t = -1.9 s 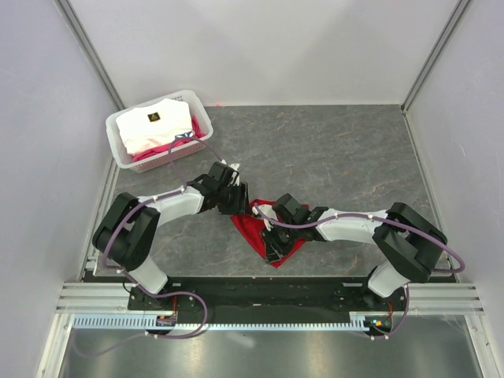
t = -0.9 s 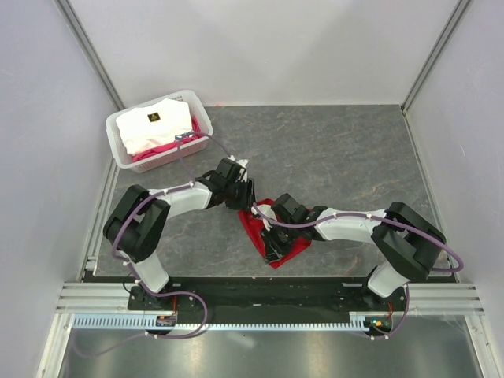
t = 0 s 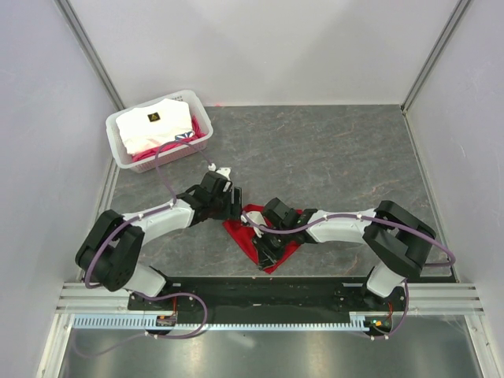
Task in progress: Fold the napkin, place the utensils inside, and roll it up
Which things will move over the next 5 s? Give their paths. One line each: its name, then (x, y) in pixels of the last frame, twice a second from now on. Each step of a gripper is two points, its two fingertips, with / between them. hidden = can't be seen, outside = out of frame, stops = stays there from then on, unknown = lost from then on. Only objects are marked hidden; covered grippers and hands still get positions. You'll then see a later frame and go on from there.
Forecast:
robot's left gripper: (224, 213)/(242, 214) (235, 210)/(248, 211) (238, 216)/(238, 216) (236, 221)/(236, 221) (236, 221)/(236, 221) (237, 223)/(237, 223) (237, 224)/(237, 224) (225, 223)/(237, 221) (210, 225)/(227, 220) (215, 233)/(229, 228) (223, 235)/(227, 234)
robot's right gripper: (260, 268)/(260, 266) (259, 268)/(260, 266) (259, 269)/(260, 266) (261, 266)/(269, 253) (246, 251)/(257, 230) (244, 257)/(254, 237) (244, 258)/(251, 245) (243, 253)/(244, 250) (245, 256)/(245, 254) (247, 253)/(247, 252) (247, 252)/(247, 252)

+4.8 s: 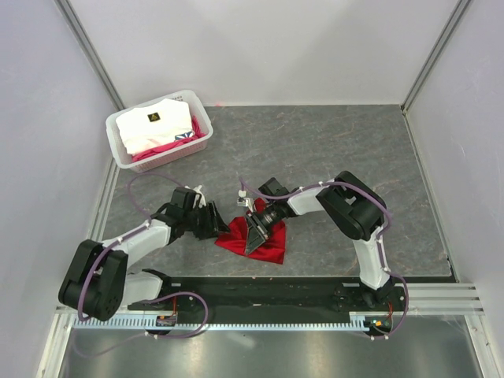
robot's left gripper: (220, 234)/(229, 231) (225, 236)/(225, 236) (223, 238)/(223, 238) (222, 234)/(222, 234) (222, 234)/(222, 234) (219, 232)/(225, 230) (209, 224)/(224, 219) (212, 240)/(225, 235) (223, 238)/(226, 236) stops
robot's right gripper: (247, 252)/(247, 252) (247, 252)/(248, 252) (245, 234)/(252, 226) (244, 257)/(251, 238) (246, 256)/(253, 237) (246, 249)/(248, 245) (248, 254)/(249, 252) (250, 253)/(250, 253) (249, 253)/(250, 253) (245, 242)/(252, 237) (236, 265)/(248, 248)

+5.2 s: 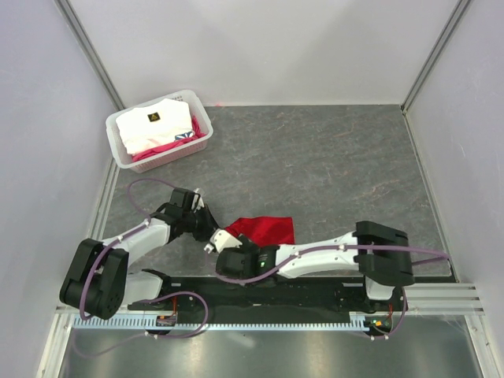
robot's left gripper: (225, 235)/(225, 235) (225, 235)/(225, 235) (214, 229)/(228, 223) (208, 231)/(223, 225) (209, 237)/(223, 232) (213, 240)/(222, 236) (222, 236)/(222, 236) (221, 235)/(221, 235) (221, 235)/(221, 235) (221, 235)/(221, 235) (212, 231)/(226, 225)
robot's right gripper: (239, 269)/(250, 252) (247, 262)/(251, 256) (246, 259)/(247, 258) (246, 258)/(247, 257) (249, 254)/(249, 253) (250, 251)/(250, 251) (251, 249)/(251, 249) (246, 242)/(252, 237) (237, 253)/(247, 237) (244, 255)/(252, 241) (245, 249)/(246, 248)

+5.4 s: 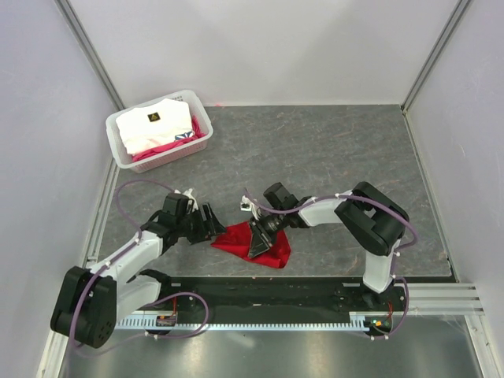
red cloth napkin: (257, 243) (259, 241) (261, 239) (263, 239) (264, 239) (263, 239) (263, 239) (263, 239) (265, 237) stops
robot's left gripper: (211, 237)/(225, 231) (213, 236)/(227, 231) (216, 244)/(228, 238) (229, 239)/(239, 231) (233, 233)/(241, 227) (219, 222)/(232, 219) (222, 227)/(236, 225) (225, 226)/(234, 225) (227, 226)/(230, 225) stops
robot's right gripper: (249, 256)/(250, 255) (254, 250)/(254, 250) (254, 250)/(254, 249) (254, 249)/(254, 249) (254, 248)/(254, 248) (254, 248)/(254, 248) (253, 248)/(254, 248) (253, 247)/(253, 247) (253, 244)/(255, 243) (249, 238)/(257, 231) (240, 244)/(250, 225)

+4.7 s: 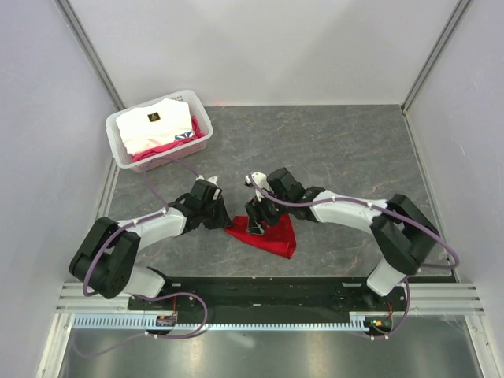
robot's left gripper: (230, 224)/(231, 224) (231, 226)/(232, 226) (230, 228)/(234, 227) (210, 228)/(226, 223) (214, 228)/(229, 224) (222, 227)/(231, 225) (230, 227)/(231, 226) (236, 223)/(236, 223) (236, 224)/(236, 224) (236, 224)/(236, 224) (215, 220)/(231, 217)
robot's right gripper: (248, 231)/(258, 220) (243, 251)/(252, 232) (249, 247)/(252, 240) (250, 247)/(252, 245) (250, 247)/(251, 245) (250, 247)/(251, 246) (249, 247)/(250, 245) (252, 240)/(261, 230) (253, 245)/(263, 228) (261, 246)/(266, 238) (258, 241)/(260, 239)

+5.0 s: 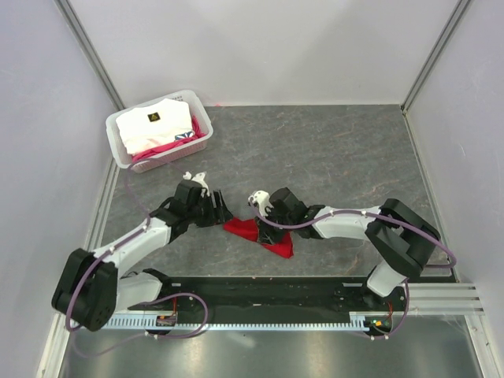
red cloth napkin: (263, 235) (261, 235) (260, 238) (259, 240) (257, 241) stops
robot's left gripper: (216, 219)/(232, 216) (218, 225)/(230, 222) (229, 222)/(229, 222) (231, 224)/(231, 224) (231, 226)/(231, 226) (220, 219)/(234, 216) (211, 223)/(225, 219) (220, 224)/(224, 223) (226, 222)/(226, 222) stops
robot's right gripper: (258, 241)/(260, 239) (256, 242)/(257, 241) (255, 244)/(259, 240) (255, 249)/(265, 234) (259, 254)/(269, 237) (257, 248)/(258, 246) (255, 248)/(255, 247) (254, 247)/(255, 247) (254, 236)/(263, 230) (248, 244)/(259, 224) (255, 249)/(264, 227)

